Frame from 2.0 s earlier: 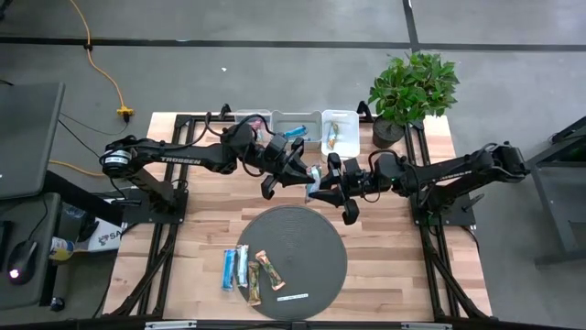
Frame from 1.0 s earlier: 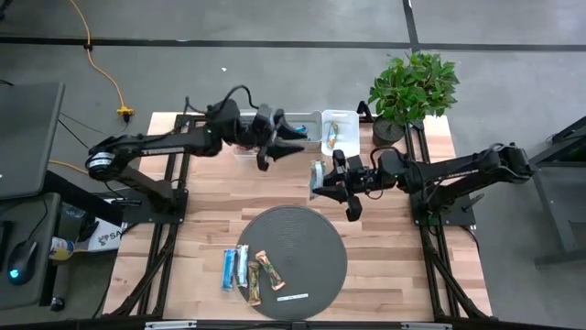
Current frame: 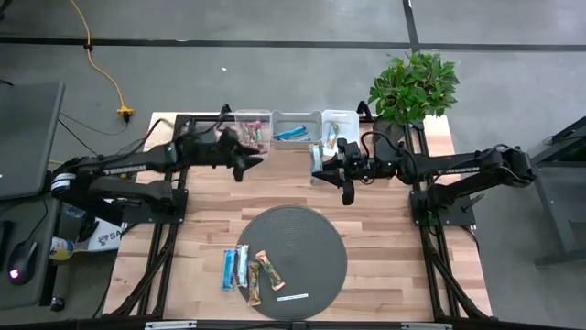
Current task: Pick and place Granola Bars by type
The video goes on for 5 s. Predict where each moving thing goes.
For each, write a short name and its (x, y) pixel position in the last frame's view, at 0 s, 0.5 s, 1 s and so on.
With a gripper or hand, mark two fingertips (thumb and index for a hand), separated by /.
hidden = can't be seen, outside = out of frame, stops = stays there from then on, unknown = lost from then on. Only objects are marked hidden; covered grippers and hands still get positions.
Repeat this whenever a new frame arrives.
white granola bar: (316, 163) (321, 144) (335, 127) (335, 132) (338, 136) (342, 140) (343, 141) hidden hidden hidden (344, 143)
robot's left gripper: (259, 151)/(263, 158) (249, 169)/(246, 177) (235, 178)/(228, 187) (235, 187)/(226, 196) (241, 184)/(234, 192) (238, 188)/(230, 196) (233, 189)/(224, 199) (230, 197)/(220, 207) (225, 196)/(215, 207) (222, 179)/(216, 191) (222, 178)/(216, 189)
robot's right gripper: (311, 173)/(311, 169) (314, 153)/(315, 150) (329, 131)/(331, 130) (325, 139)/(328, 138) (336, 134)/(339, 133) (341, 135)/(344, 135) (340, 138)/(345, 136) (326, 142)/(331, 140) (302, 141)/(307, 137) (289, 180)/(292, 174) (298, 221)/(299, 214)

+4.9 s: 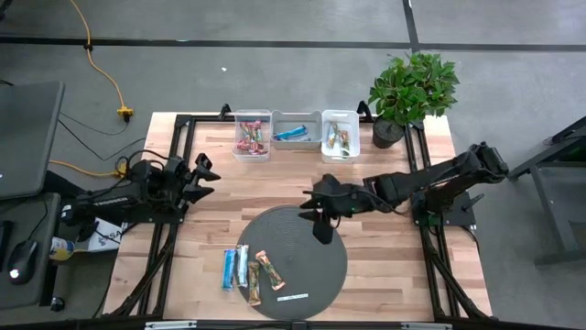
robot's left gripper: (221, 178)/(215, 190) (225, 176)/(221, 186) (232, 184)/(229, 193) stops
robot's right gripper: (298, 215)/(299, 209) (276, 226)/(278, 218) (248, 244)/(251, 237) (251, 258)/(255, 253) (262, 274)/(269, 265) (264, 275)/(273, 264) (265, 272)/(273, 261) (264, 274)/(273, 262) (265, 274)/(274, 262) (266, 273)/(271, 266) (266, 270)/(267, 268)

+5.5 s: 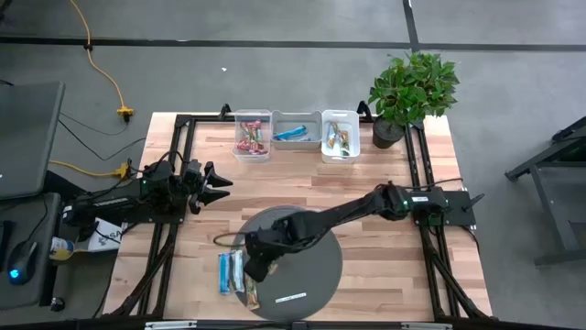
brown granola bar: (266, 256) hidden hidden (327, 129) (327, 131) (328, 133) (330, 133) (337, 138) stops
robot's right gripper: (256, 259)/(257, 257) (251, 214)/(251, 213) (278, 158)/(280, 157) (311, 123)/(313, 122) (317, 119)/(319, 118) (320, 126)/(321, 126) (327, 123)/(329, 122) (337, 136)/(340, 135) (340, 139)/(345, 136) (323, 128)/(331, 124) (281, 141)/(289, 137)

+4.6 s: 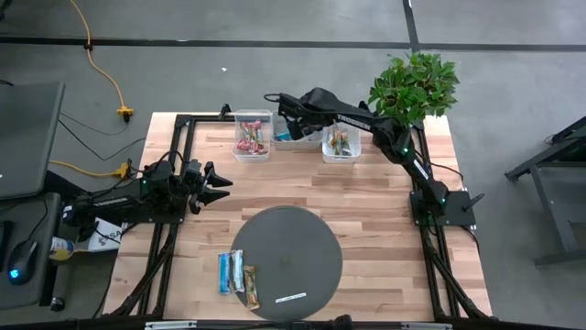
robot's left gripper: (232, 185)/(230, 194) (232, 185)/(230, 194) (232, 185)/(230, 194) (232, 185)/(229, 194) (232, 185)/(229, 194) (232, 185)/(230, 194) (232, 182)/(230, 190) (233, 180)/(231, 189) (232, 180)/(230, 188) (228, 186)/(223, 195) (205, 174)/(199, 183)
robot's right gripper: (315, 127)/(324, 123) (273, 148)/(281, 143) (251, 196)/(258, 190) (263, 226)/(269, 215) (301, 216)/(308, 206) (322, 196)/(325, 190) (333, 202)/(335, 194) (334, 223)/(334, 214) (334, 224)/(335, 215) (349, 212)/(349, 205) (357, 202)/(358, 196)

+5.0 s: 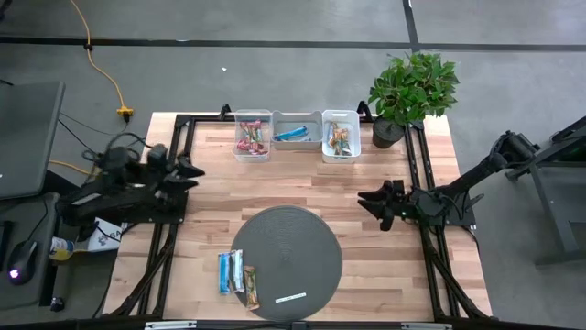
blue granola bar: (225, 273) (225, 273) (225, 273) (225, 273) (225, 273) (225, 273) (225, 273) (225, 273) hidden hidden (233, 259)
robot's left gripper: (205, 174)/(199, 183) (176, 162)/(173, 168) (214, 178)/(213, 183) (230, 196)/(232, 200) (232, 244)/(238, 247) (216, 273)/(227, 274) (217, 273)/(229, 273) (215, 273)/(227, 273) (221, 273)/(232, 273) stops
robot's right gripper: (357, 202)/(358, 196) (359, 192)/(361, 186) (359, 190)/(363, 183) (359, 191)/(362, 184) stops

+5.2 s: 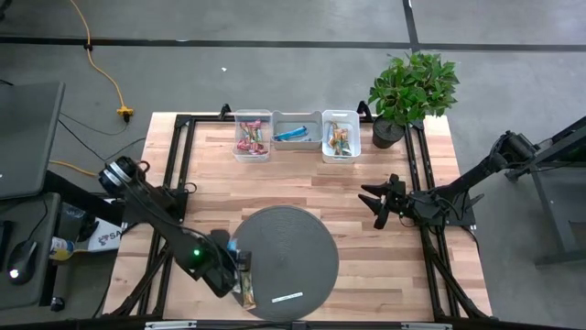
blue granola bar: (233, 259) (247, 212) (265, 163) (288, 129) (288, 114) (294, 100) (299, 94) (289, 102) (294, 121) (293, 128) (293, 130)
human hand: outside outside outside outside outside outside outside (234, 317)/(233, 297) (260, 321)/(262, 302) (265, 322)/(264, 303) (265, 321)/(265, 302)
robot's left gripper: (232, 260)/(236, 260) (247, 211)/(250, 212) (270, 156)/(272, 158) (291, 129)/(290, 131) (294, 113)/(293, 115) (295, 98)/(295, 99) (301, 95)/(301, 97) (287, 104)/(287, 107) (293, 121)/(293, 123) (293, 129)/(293, 132) (294, 130)/(294, 133)

